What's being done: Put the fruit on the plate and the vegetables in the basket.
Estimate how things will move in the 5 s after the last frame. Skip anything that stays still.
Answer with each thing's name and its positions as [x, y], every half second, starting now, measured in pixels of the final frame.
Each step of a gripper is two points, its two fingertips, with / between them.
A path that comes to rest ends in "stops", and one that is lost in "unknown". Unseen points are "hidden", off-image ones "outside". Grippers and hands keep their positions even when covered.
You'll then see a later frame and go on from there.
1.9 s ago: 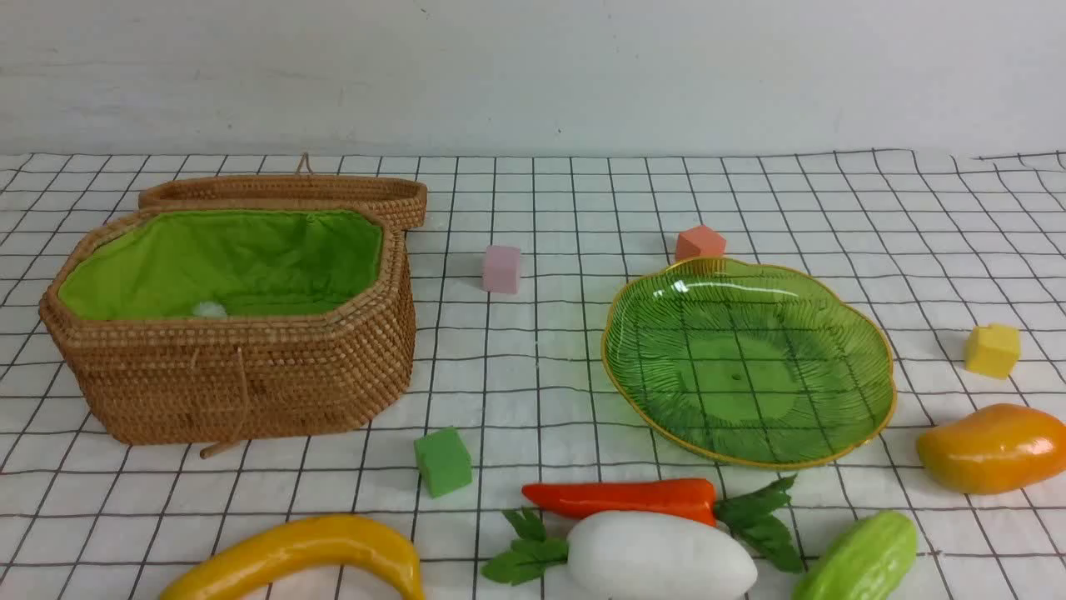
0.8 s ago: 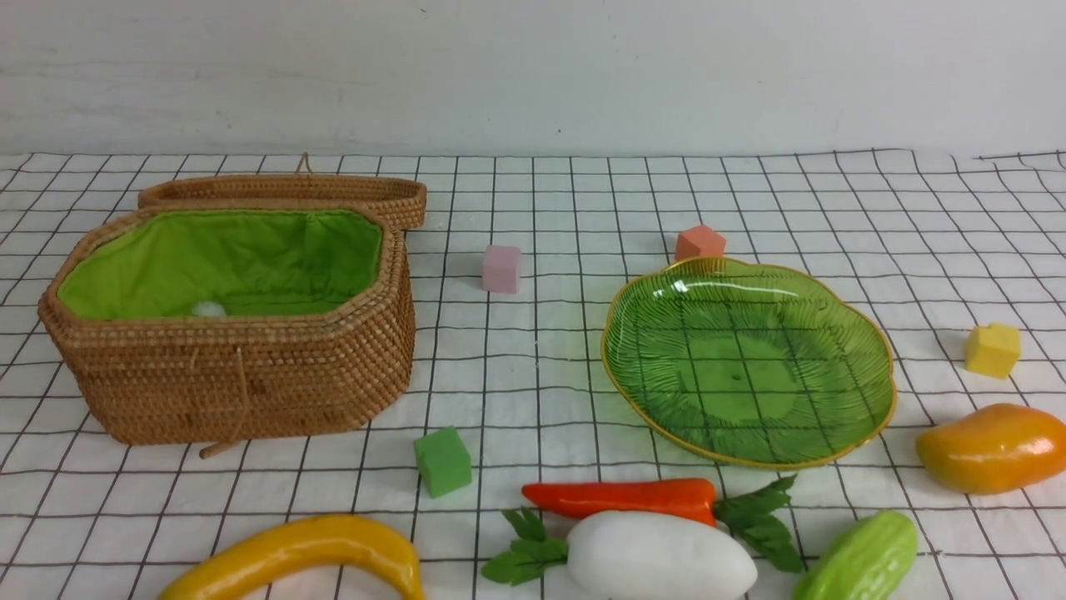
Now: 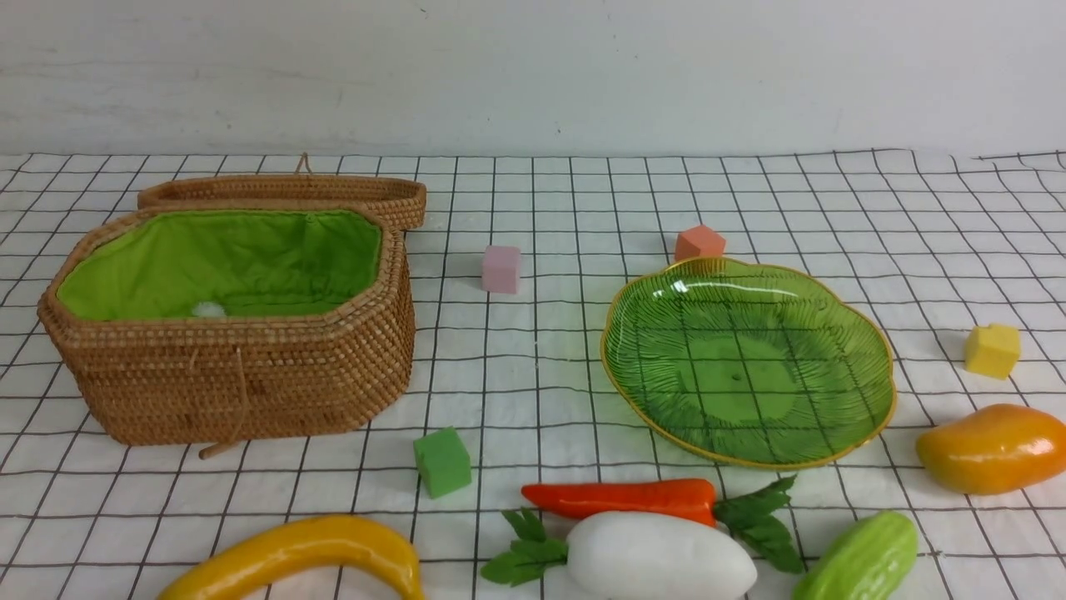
green cucumber: [856, 565] [856, 565] [856, 565] [856, 565] [879, 554] [901, 543] [736, 177] [346, 133] [288, 200] hidden hidden
robot's right gripper: outside outside outside [899, 506]/[963, 532] [843, 549]/outside [856, 500]/[921, 528] [674, 166]/[732, 168] [297, 134]/[357, 119] [233, 210]/[290, 181] [250, 238]/[324, 195] [603, 290]/[630, 222]

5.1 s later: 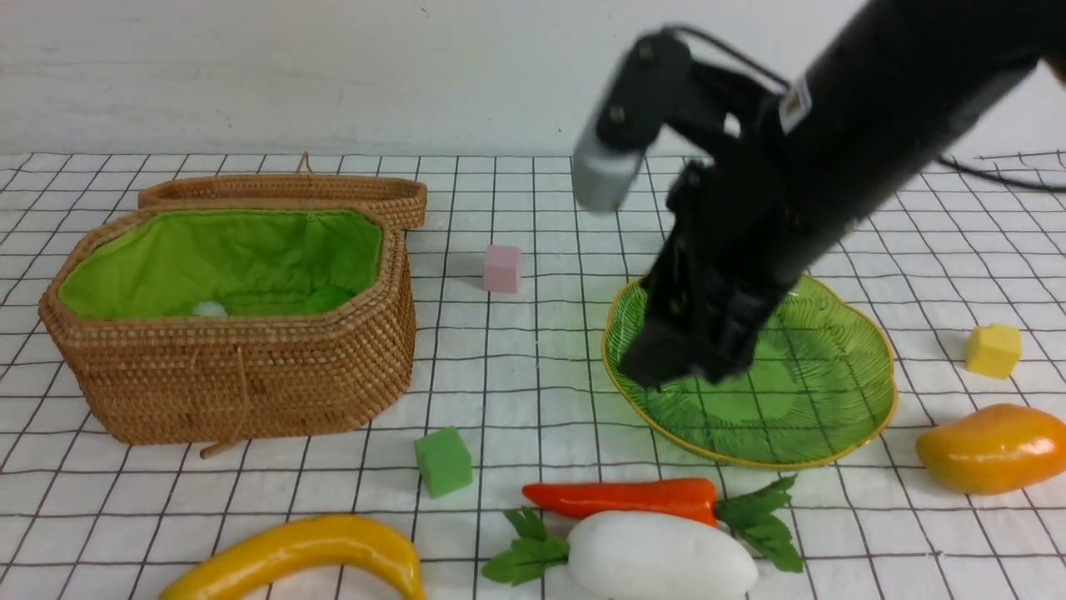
white radish with leaves: [646, 557] [656, 564] [570, 452] [272, 99] [261, 191] [297, 268] stops
orange carrot with leaves: [656, 505] [661, 502] [665, 500] [665, 500] [665, 500] [665, 500] [665, 500] [665, 500] [671, 528] [457, 264] [256, 189]
robot's right gripper: [635, 376]/[656, 304] [649, 591]/[657, 513] [633, 581]/[638, 517] [215, 48]/outside [238, 232]/[288, 187] [181, 169]/[244, 117] [325, 442]/[325, 442] [626, 448]/[632, 399] [629, 548]/[626, 499] [411, 296]/[423, 258] [179, 132]/[212, 100]

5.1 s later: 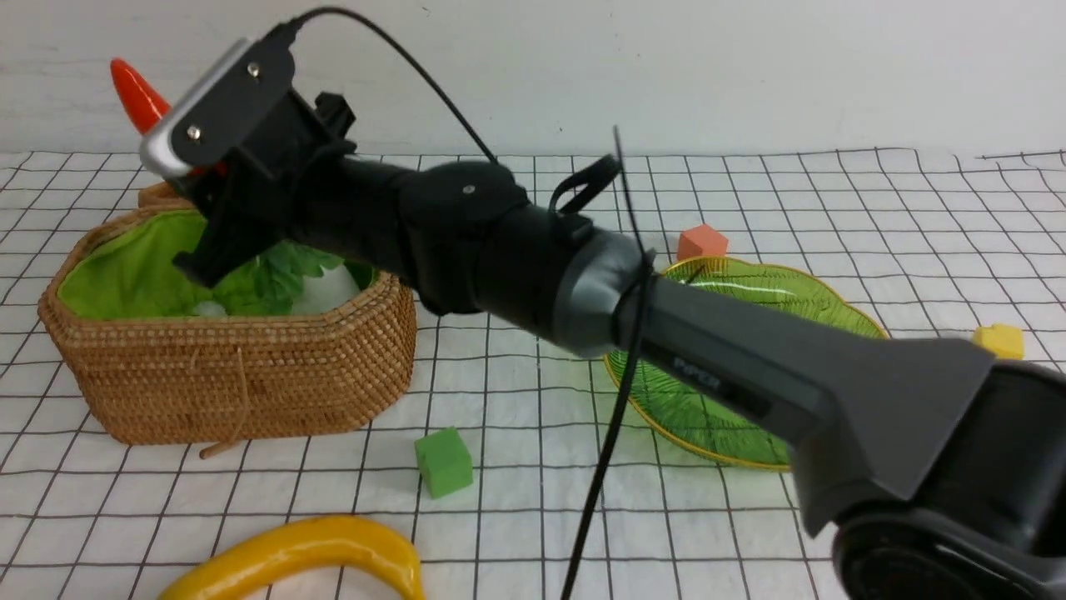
orange carrot with leaves: [220, 187] [220, 276] [221, 312] stops
orange mango: hidden hidden hidden hidden [998, 451] [1009, 425] [968, 298] [751, 298] [750, 329] [743, 320] [744, 321]
robot's right gripper: [184, 177]/[214, 144] [201, 187]/[254, 143] [16, 133]/[75, 95] [700, 146]/[701, 145] [1034, 332]/outside [952, 451]/[1017, 495] [948, 230]/[1018, 243] [722, 345]/[774, 324] [760, 323]/[820, 296] outside [1047, 568]/[1048, 568]

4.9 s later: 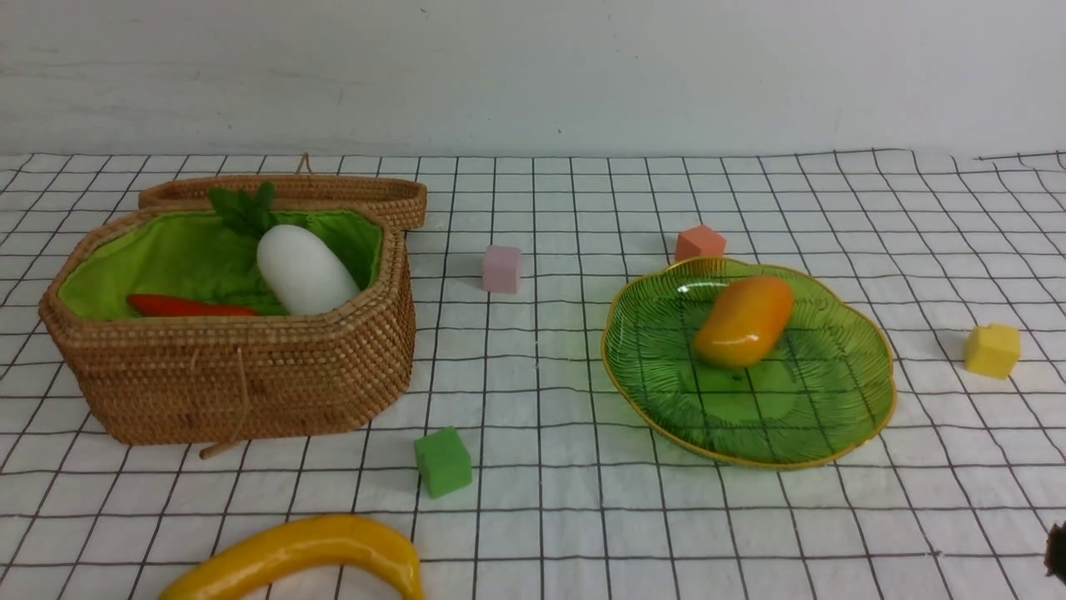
robot's left gripper: outside outside outside outside outside outside [38, 169]/[85, 157] outside outside [614, 367]/[696, 392] [665, 330]/[743, 348]
robot's right gripper: [1058, 544]/[1058, 544] outside outside outside outside outside outside stops

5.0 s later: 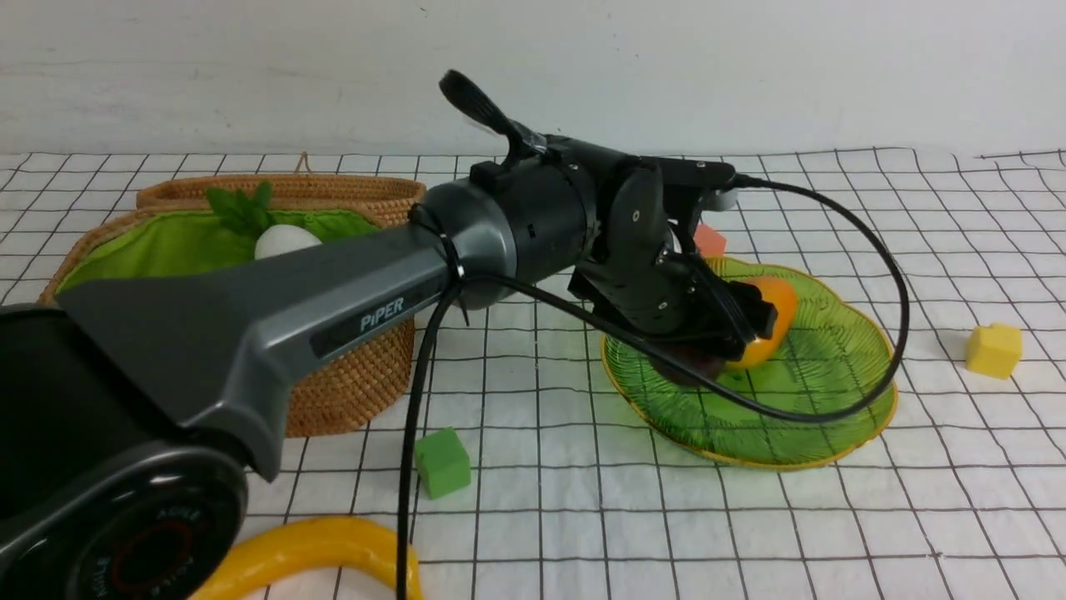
orange mango: [746, 322] [748, 317] [748, 317] [748, 317] [748, 317] [748, 317] [755, 319] [789, 333] [803, 338] stops
dark purple mangosteen: [693, 355] [791, 405] [778, 405] stops
yellow banana: [295, 560] [295, 560] [295, 560] [361, 473] [427, 386] [521, 296] [689, 231] [694, 330] [696, 370] stops
robot's left gripper: [665, 330]/[743, 348] [534, 237]/[602, 291] [167, 408]/[229, 453] [232, 498]/[273, 549] [258, 574]/outside [513, 286]/[544, 294] [642, 296]/[691, 286] [594, 212]/[676, 216] outside outside outside

